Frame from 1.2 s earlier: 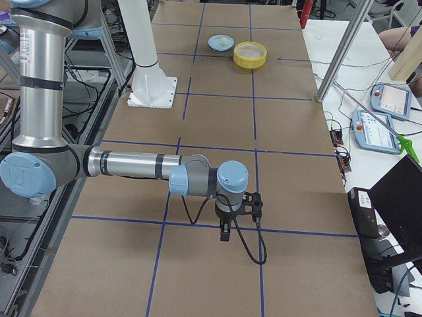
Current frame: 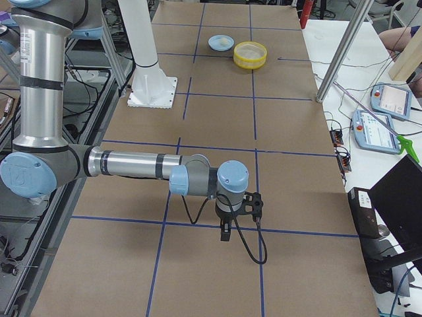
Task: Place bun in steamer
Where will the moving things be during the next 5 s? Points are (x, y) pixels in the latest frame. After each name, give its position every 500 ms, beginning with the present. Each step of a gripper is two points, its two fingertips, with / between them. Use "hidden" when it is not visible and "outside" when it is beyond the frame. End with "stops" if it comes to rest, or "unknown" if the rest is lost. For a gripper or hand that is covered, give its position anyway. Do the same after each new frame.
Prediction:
white bun: (223, 42) (223, 42) (223, 42) (223, 42) (223, 42) (223, 42) (223, 42) (223, 41) (227, 37) (231, 33) (241, 34)
right gripper: outside outside outside (224, 43)/(224, 39) (224, 44)/(224, 40) (224, 44)/(224, 41) (224, 44)/(224, 41) (224, 44)/(224, 41) (228, 39)/(228, 36) (232, 34)/(232, 31) (242, 35)/(242, 31)

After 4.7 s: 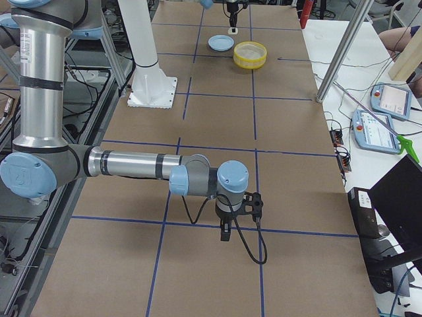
white bun: (233, 31) (247, 36) (248, 44) (247, 51) stops
right gripper: (233, 32)/(233, 28) (248, 37)/(248, 34) (250, 45)/(250, 41) (249, 53)/(249, 49) (253, 44)/(252, 41) (258, 28)/(257, 24) (262, 14)/(261, 11) outside outside outside outside

